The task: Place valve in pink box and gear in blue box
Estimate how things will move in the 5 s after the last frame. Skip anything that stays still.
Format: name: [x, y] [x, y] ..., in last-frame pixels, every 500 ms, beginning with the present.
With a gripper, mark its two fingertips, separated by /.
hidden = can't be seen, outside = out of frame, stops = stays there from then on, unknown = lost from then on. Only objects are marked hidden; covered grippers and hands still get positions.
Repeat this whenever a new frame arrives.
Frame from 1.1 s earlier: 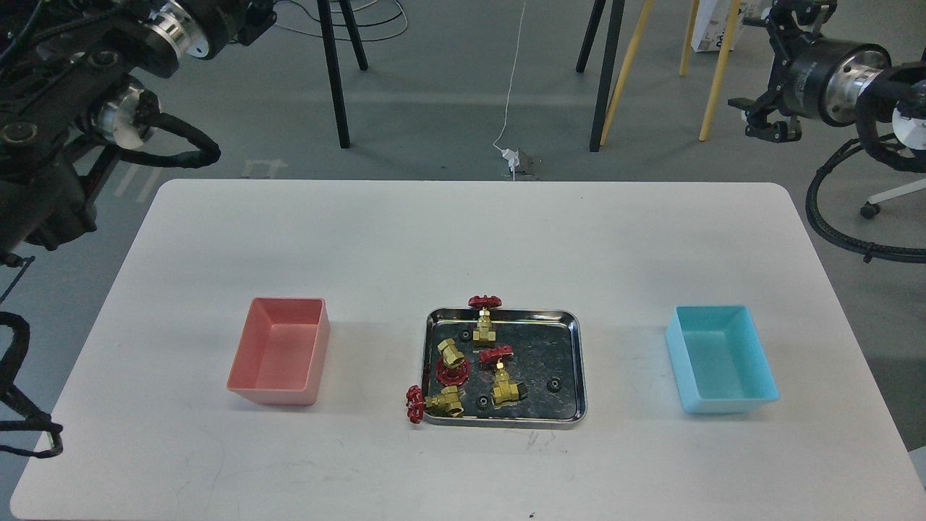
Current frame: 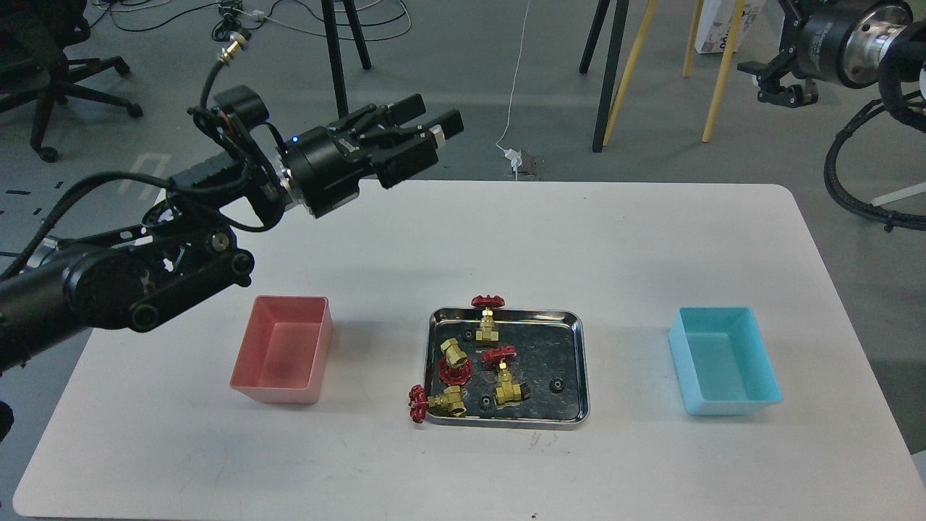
brass valve with red handwheel: [454, 363] [454, 363] [454, 363] [455, 361] [447, 334] [334, 275] [276, 340] [308, 337] stops
robot's left gripper: [438, 97]/[404, 92] [483, 338]/[457, 285] [484, 359]/[455, 315] [469, 361]/[455, 338] [476, 322]/[468, 313] [320, 269]/[310, 264] [281, 326]/[259, 319] [258, 181]/[216, 186] outside outside outside
robot's right gripper: outside/[737, 60] outside/[753, 50] outside/[754, 49] outside/[751, 49] outside/[753, 54] outside/[755, 49] outside/[737, 51] [638, 31]/[666, 89] [511, 214]/[563, 196] [524, 379]/[560, 338] [535, 407]/[561, 369]

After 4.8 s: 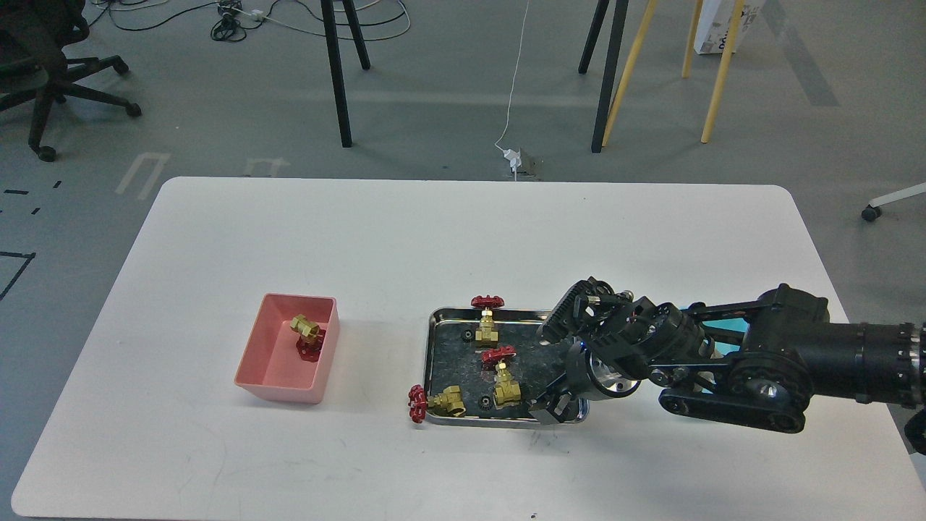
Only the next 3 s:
robot's right gripper: [531, 401]/[560, 363] [545, 391]/[562, 368] [542, 385]/[549, 376] [606, 261]/[617, 256] [735, 342]/[755, 337] [681, 357]/[735, 348] unknown

